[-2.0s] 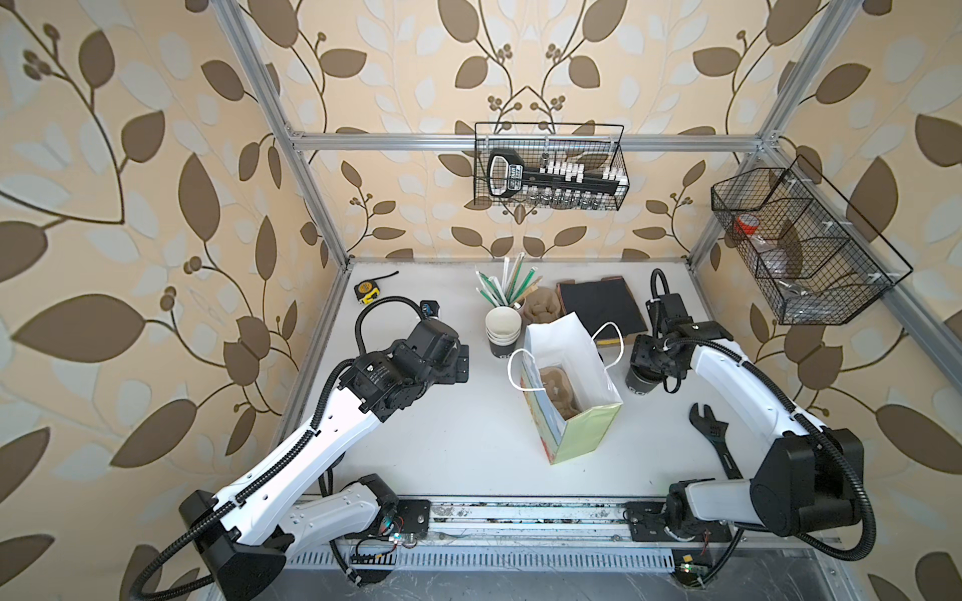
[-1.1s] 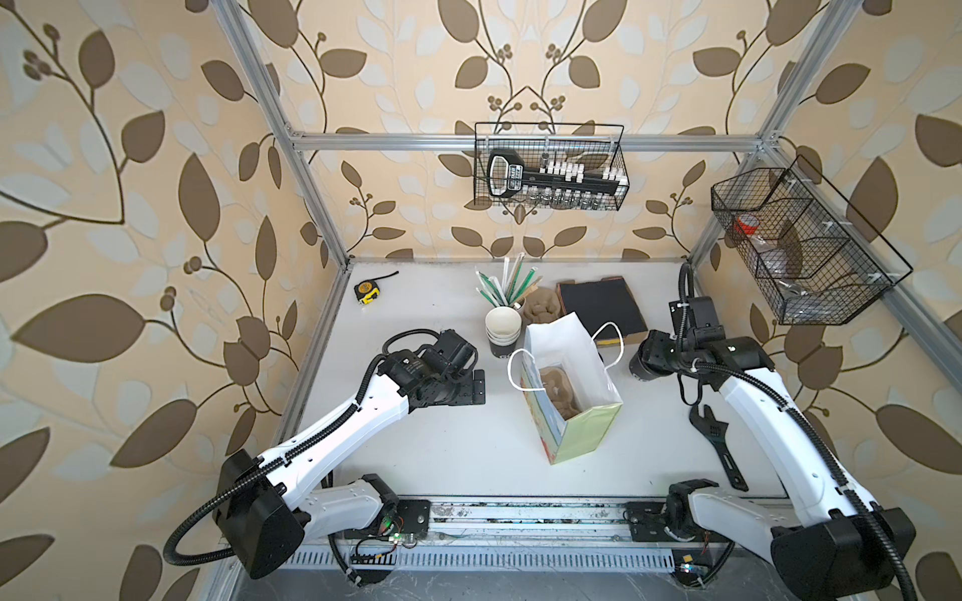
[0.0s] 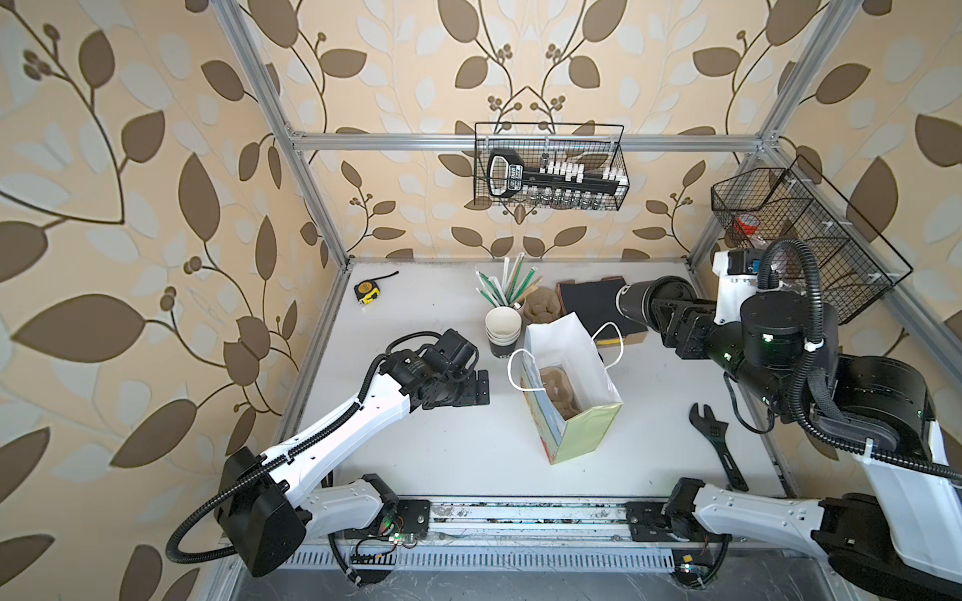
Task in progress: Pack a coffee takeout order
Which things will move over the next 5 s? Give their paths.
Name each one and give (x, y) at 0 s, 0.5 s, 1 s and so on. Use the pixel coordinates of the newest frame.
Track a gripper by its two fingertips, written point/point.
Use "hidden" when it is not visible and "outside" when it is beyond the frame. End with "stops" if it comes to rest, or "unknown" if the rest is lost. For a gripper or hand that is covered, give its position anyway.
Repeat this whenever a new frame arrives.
dark coffee cup with black lid: (651, 304) (614, 318) (589, 343) (581, 362) (576, 373) (573, 380) (570, 386) (567, 388) stops
robot's right gripper: (654, 303)/(690, 305) (609, 318)/(644, 312) (591, 346)/(627, 336) (570, 372)/(603, 357) (566, 380)/(597, 365) (562, 384)/(591, 369) (558, 388)/(586, 373) (557, 391)/(584, 377) (554, 394)/(581, 379) (554, 398)/(580, 384) (553, 401)/(578, 388)

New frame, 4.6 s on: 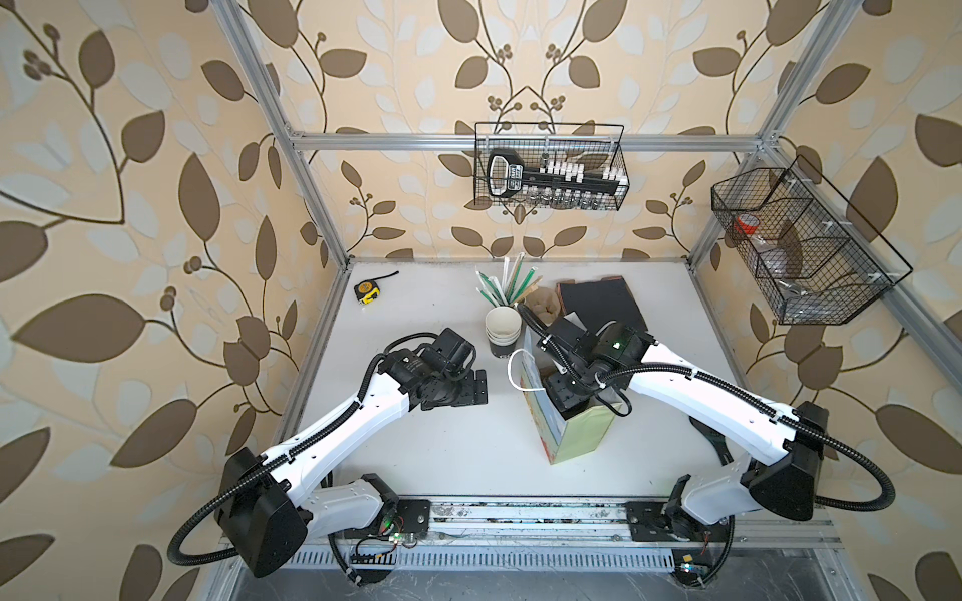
dark coffee cup with black lid: (564, 392) (565, 394) (566, 396) (567, 398) (570, 400) stops
robot's right gripper: (553, 398)/(579, 384) (552, 403)/(578, 389) (551, 400)/(576, 388) (552, 405)/(577, 393) (552, 404)/(576, 392) (551, 404)/(576, 392) (554, 406)/(582, 392) (554, 404)/(587, 388) (549, 394)/(587, 376) (554, 386)/(592, 368) (556, 358)/(596, 342)

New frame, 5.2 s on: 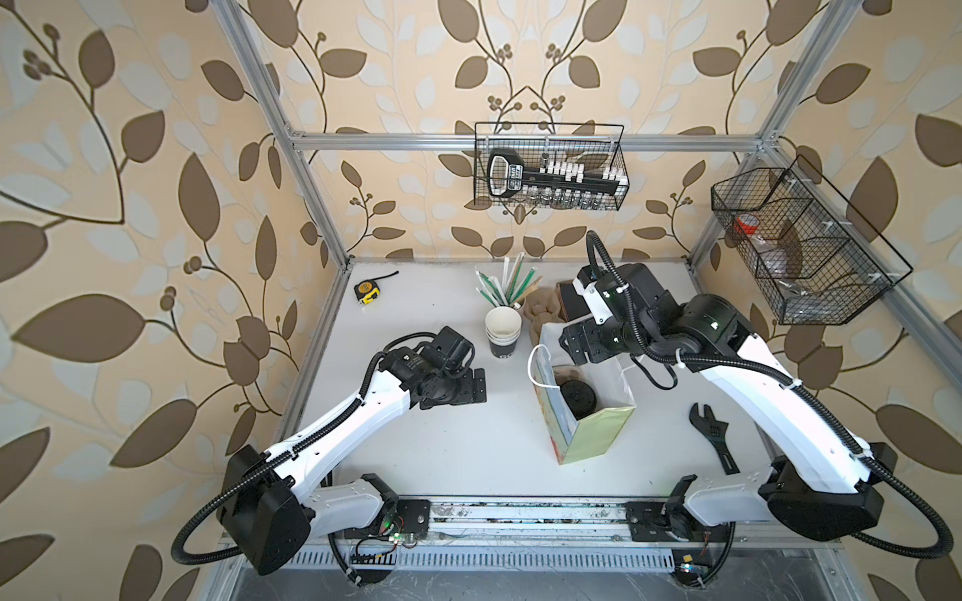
white wrapped straw: (505, 282) (505, 282) (505, 282) hidden hidden hidden hidden (507, 270) (524, 270) (558, 270) (594, 307)
robot's left gripper: (444, 397)/(484, 391) (434, 367)/(474, 361) (421, 367)/(462, 361) stops
robot's right gripper: (561, 343)/(599, 328) (533, 304)/(564, 294) (507, 301)/(532, 289) (508, 306)/(525, 295) (513, 304)/(526, 297) (517, 304)/(521, 302) (518, 299)/(519, 298) (524, 284)/(525, 283) (536, 273)/(537, 273) (570, 273)/(572, 273) (615, 315)/(616, 314)

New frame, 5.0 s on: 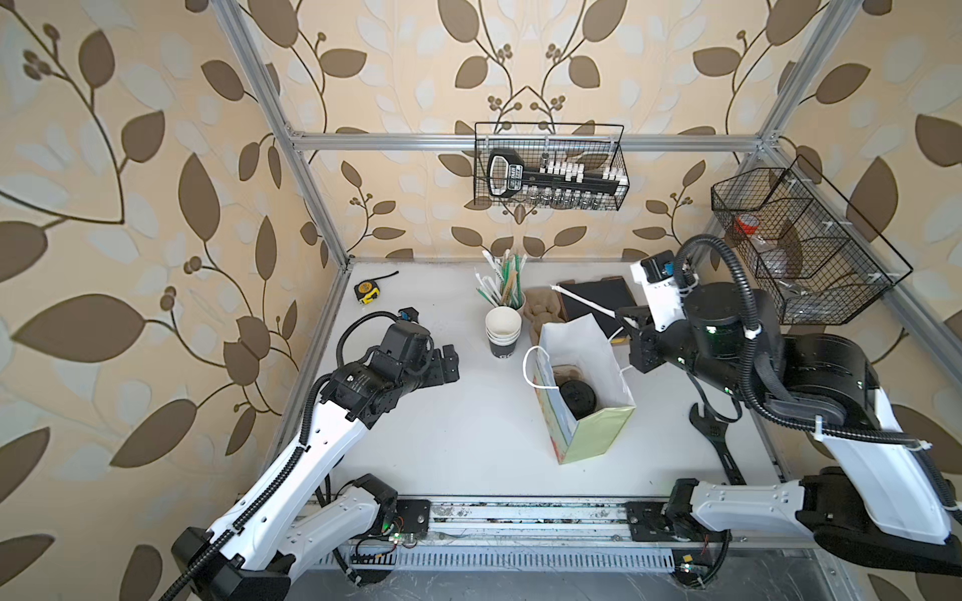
white wrapped straw: (594, 307) (592, 338) (589, 362) (583, 372) (582, 375) stops
robot's right gripper: (615, 315)/(616, 314) (624, 352)/(625, 351) (585, 365)/(587, 365) (564, 360)/(568, 359) (556, 337)/(574, 329) (599, 280)/(639, 280) (603, 284)/(639, 289) (592, 302)/(621, 307) (596, 304)/(618, 308) (598, 309)/(612, 312) (601, 310)/(607, 311)

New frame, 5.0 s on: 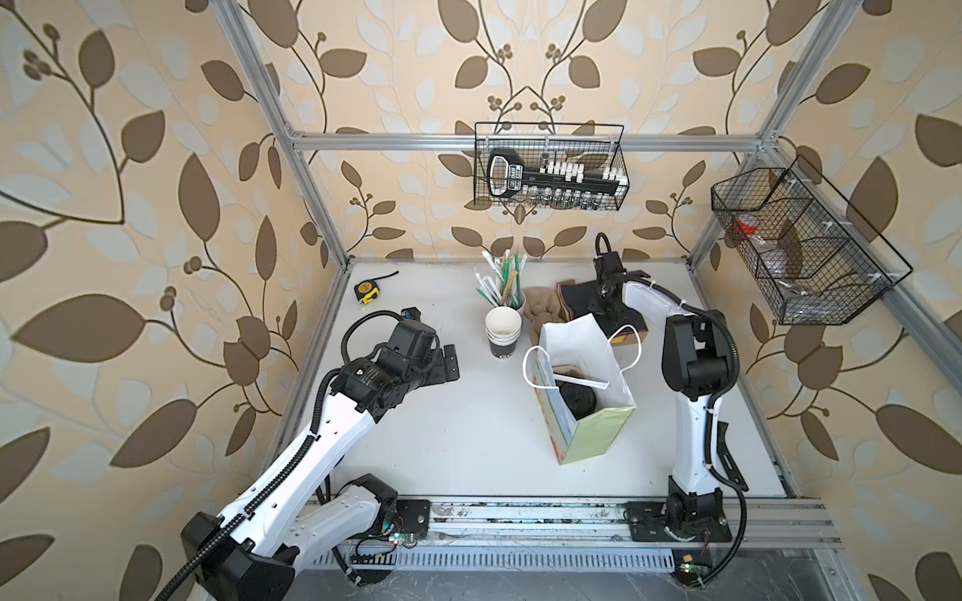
dark gray napkin: (601, 308) (602, 304) (604, 297) (603, 301) (604, 304) (613, 290) (630, 272) (634, 276) (614, 306) (585, 345) (579, 364)
robot's right gripper: (601, 310)/(607, 311) (604, 309)/(605, 309) (608, 294)/(609, 294) (605, 299)/(608, 301) (606, 304)/(607, 304) (617, 285)/(618, 286) (637, 265)/(638, 266) (661, 260)/(662, 260) (612, 324)/(614, 323) (582, 363)/(584, 363) (578, 380)/(579, 380)

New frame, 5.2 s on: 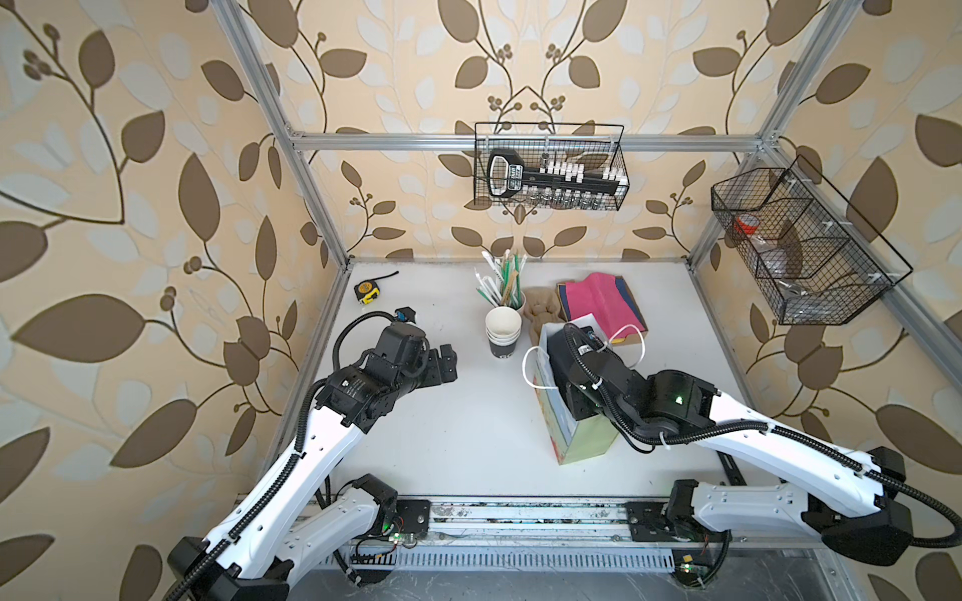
robot's left gripper: (414, 364)/(455, 357) (421, 371)/(462, 365) (419, 370)/(459, 362) (392, 356)/(434, 347) (375, 357)/(414, 348) (380, 353)/(417, 348) (388, 351)/(424, 349) stops
robot's right gripper: (570, 385)/(573, 384) (563, 358)/(585, 351) (645, 292)/(693, 300) (652, 326)/(694, 339) (645, 344)/(686, 353) (639, 352)/(679, 358) stops

